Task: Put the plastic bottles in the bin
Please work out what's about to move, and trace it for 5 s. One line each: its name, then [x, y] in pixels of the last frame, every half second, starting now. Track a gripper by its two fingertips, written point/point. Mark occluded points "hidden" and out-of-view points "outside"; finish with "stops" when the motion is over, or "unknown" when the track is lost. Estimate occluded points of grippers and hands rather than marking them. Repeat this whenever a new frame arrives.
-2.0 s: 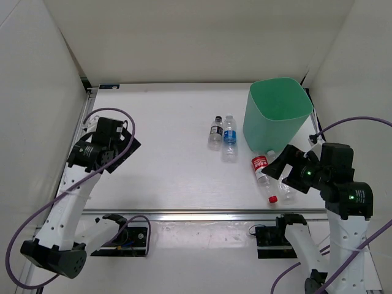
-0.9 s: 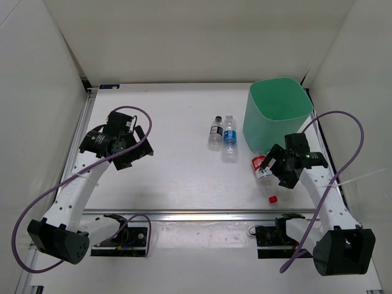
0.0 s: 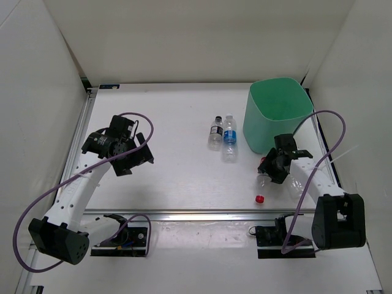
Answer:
red-label plastic bottle: [264, 176] [262, 163] [283, 85] [281, 81] hidden hidden hidden hidden hidden hidden hidden
clear unlabelled plastic bottle: [293, 179] [302, 178] [308, 178] [299, 169] [291, 161] [288, 160] [288, 159] [288, 159] [288, 159] [289, 163] [294, 156]
robot's left gripper: [131, 171]/[152, 161] [134, 167]/[154, 156] [139, 162]/[160, 151] [137, 168]/[157, 157] [140, 168]/[160, 157] [139, 172]/[159, 162] [141, 179]/[160, 168] [142, 183]/[161, 172] [142, 183]/[162, 173] [144, 181]/[163, 171] [151, 161]/[169, 150]
robot's right gripper: [260, 172]/[271, 180] [258, 160]/[267, 168] [278, 83]/[289, 90] [282, 75]/[304, 87] [306, 121]/[323, 140] [297, 154]/[302, 177] [286, 155]/[292, 174] [286, 157]/[293, 173] [286, 151]/[294, 166] [283, 157]/[289, 169] [284, 147]/[291, 160]

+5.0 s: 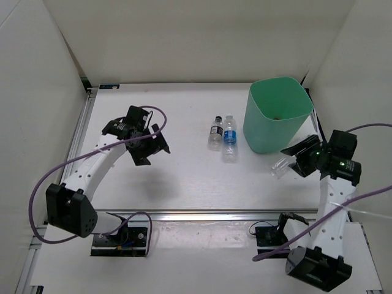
clear unlabelled plastic bottle: [293, 159] [321, 79] [275, 105] [273, 108] stops
small black-label plastic bottle: [216, 134] [216, 134] [216, 134] [218, 135] [218, 135] [219, 130] [232, 56] [267, 77] [275, 97] [283, 116] [284, 116]
robot's left gripper: [150, 163]/[169, 151] [166, 136]/[184, 127] [192, 120]/[208, 112] [206, 127]/[222, 122] [211, 134]/[224, 129] [215, 129]/[224, 123] [229, 56]/[233, 49] [265, 74]/[270, 68] [266, 84]/[276, 76] [212, 86]/[225, 78] [215, 135]/[227, 129]
robot's right gripper: [283, 150]/[289, 163] [309, 76]/[317, 88] [291, 76]/[307, 92] [295, 90]/[313, 105] [298, 101]/[316, 116] [298, 107]/[317, 123] [297, 115]/[316, 131] [298, 116]/[318, 130] [298, 116]/[318, 130] [298, 115]/[318, 130] [302, 117]/[324, 132]

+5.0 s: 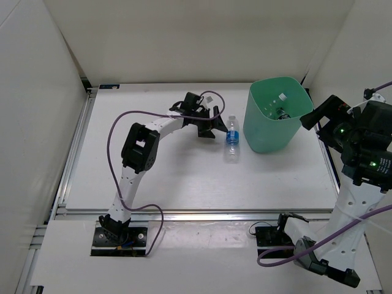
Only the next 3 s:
blue-label plastic bottle: [232, 139] [232, 139] [231, 136] [217, 115] [246, 52] [273, 98] [283, 104]
robot's left gripper: [214, 136]/[227, 130] [220, 140]/[232, 134] [230, 143]/[235, 140] [213, 120]/[219, 115] [244, 62]/[248, 58] [263, 91]/[274, 86] [217, 86]/[233, 81]
robot's right gripper: [303, 117]/[324, 132] [303, 120]/[325, 135] [303, 123]/[325, 138] [301, 128]/[323, 143] [299, 129]/[320, 144] [299, 125]/[320, 140] [297, 120]/[317, 135]

